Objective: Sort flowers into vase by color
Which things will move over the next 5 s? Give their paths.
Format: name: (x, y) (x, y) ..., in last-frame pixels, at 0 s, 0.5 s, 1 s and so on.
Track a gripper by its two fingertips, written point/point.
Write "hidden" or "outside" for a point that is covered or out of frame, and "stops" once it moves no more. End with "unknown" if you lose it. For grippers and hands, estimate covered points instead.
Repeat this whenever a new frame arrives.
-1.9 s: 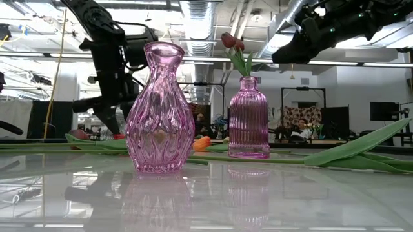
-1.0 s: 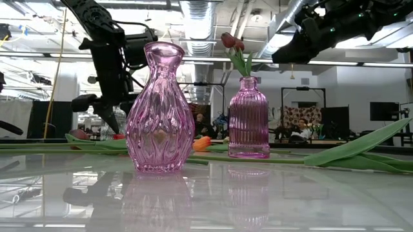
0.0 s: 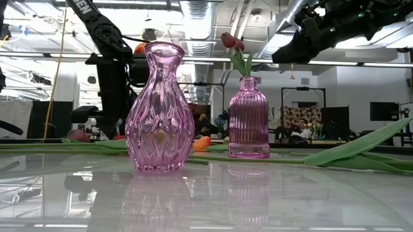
red tulip with green stem: (105, 144) (117, 140) (129, 136) (143, 121) (162, 91) (178, 58) (183, 26) hidden hidden (248, 8) (247, 9)
pink and cream tulip: (35, 144) (38, 144) (40, 144) (60, 145) (106, 147) (142, 148) stops
robot's left gripper: (118, 148)/(122, 148) (121, 148)/(122, 148) (145, 136)/(145, 136) (169, 110)/(169, 110) (184, 87)/(184, 87) (182, 45)/(182, 45) (197, 8)/(197, 8) outside outside outside outside

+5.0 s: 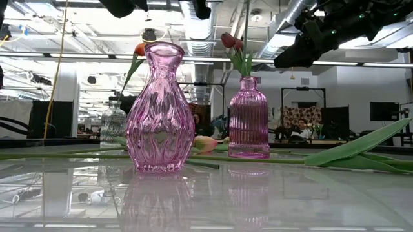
red tulip with green stem: (247, 9) (247, 10) (256, 27) (255, 41) (254, 56) (254, 64) stops
pale pink tulip with green stem: (244, 149) (244, 149) (244, 149) (244, 149) (244, 149) (244, 149) (244, 149) (244, 149) (244, 149) (244, 148) (246, 139)
robot's left gripper: outside outside outside (264, 8)/(265, 7) (260, 19)/(267, 11) (222, 29)/(227, 23) (180, 75)/(183, 75) (169, 111)/(172, 111) stops
robot's right gripper: (274, 61)/(275, 66) (274, 61)/(275, 66) (274, 61)/(275, 66) (274, 61)/(275, 66) (274, 61)/(275, 66) (274, 64)/(275, 72) (259, 94)/(263, 100) (241, 117)/(248, 123) (234, 142)/(241, 146) (235, 146)/(239, 148) (239, 142)/(240, 142)

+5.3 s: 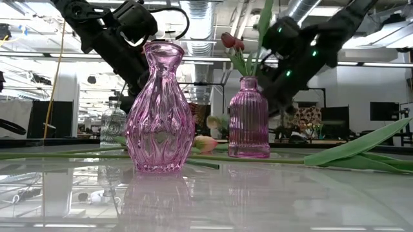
pale pink tulip with green stem: (250, 129) (269, 90) (287, 52) (294, 26) (282, 19) (270, 12) (260, 8) (254, 8) (254, 8) (254, 8) (250, 6)
robot's left gripper: (170, 111)/(174, 110) (171, 111)/(174, 110) (187, 95)/(190, 91) (206, 34)/(209, 26) outside outside outside outside outside outside outside
robot's right gripper: (249, 121)/(250, 122) (272, 81)/(272, 82) (285, 44)/(285, 45) (280, 10)/(280, 11) (264, 3)/(264, 4) outside outside outside outside outside (245, 10)/(249, 14)

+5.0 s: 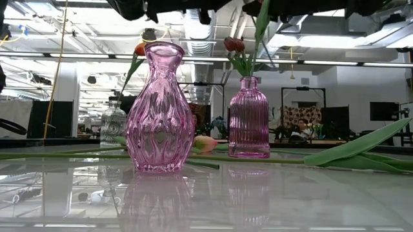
pale pink tulip with green stem: (250, 6) hidden (183, 1) (172, 1) (169, 2) (168, 7) (179, 18) (190, 28) stops
robot's left gripper: outside outside outside outside outside outside outside outside (175, 1)/outside (172, 57)/(174, 55) (174, 86)/(178, 85)
robot's right gripper: (245, 10)/(249, 14) (253, 19)/(256, 23) (257, 33)/(260, 36) (264, 49)/(265, 52) (268, 56)/(269, 60) stops

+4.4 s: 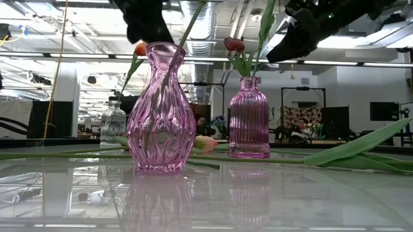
red tulip with green stem: (181, 146) (181, 146) (181, 146) (181, 146) (181, 146) (179, 135) (177, 124) (169, 109) (153, 82) (149, 61) (164, 53)
robot's left gripper: (172, 52)/(174, 49) (173, 78)/(176, 77) (178, 120)/(182, 121) (177, 144)/(181, 146) (177, 147)/(180, 148) (181, 148)/(181, 148) (183, 129)/(183, 129) (171, 112)/(171, 112) (166, 78)/(166, 78) (153, 61)/(153, 61) (167, 52)/(167, 52)
robot's right gripper: (268, 57)/(270, 60) (268, 57)/(270, 60) (268, 57)/(270, 61) (268, 57)/(270, 61) (268, 57)/(270, 61) (267, 56)/(269, 60) (267, 56)/(269, 59) (267, 56)/(269, 59) (267, 54)/(268, 58) (258, 26)/(258, 28) (258, 24)/(258, 24)

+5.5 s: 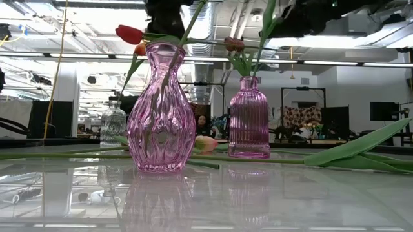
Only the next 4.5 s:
red tulip with green stem: (188, 41) (190, 37) (190, 37) (190, 37) (192, 33) (194, 29) (197, 28) stops
robot's left gripper: (185, 41)/(185, 41) (187, 38)/(187, 38) (186, 38)/(186, 38) (186, 38)/(186, 38) (187, 43)/(188, 39) (190, 13)/(191, 8) outside (155, 7)/outside (167, 28)/(168, 18) (189, 48)/(192, 40)
robot's right gripper: (262, 35)/(261, 35) (266, 47)/(263, 45) (261, 58)/(260, 56) (261, 56)/(260, 55) (260, 55)/(260, 55) (257, 42)/(257, 42) stops

